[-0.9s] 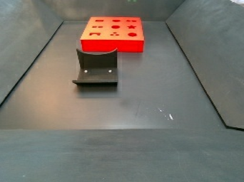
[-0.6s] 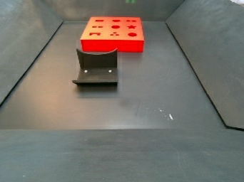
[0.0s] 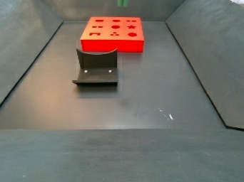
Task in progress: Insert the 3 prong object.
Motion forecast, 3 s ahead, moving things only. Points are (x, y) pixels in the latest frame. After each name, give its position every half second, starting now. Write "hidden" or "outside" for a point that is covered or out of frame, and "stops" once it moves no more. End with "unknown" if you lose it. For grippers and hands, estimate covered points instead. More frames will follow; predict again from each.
green three-prong peg: (122, 3) (117, 8) (112, 14) (111, 15) (112, 16) (115, 17) (114, 17)

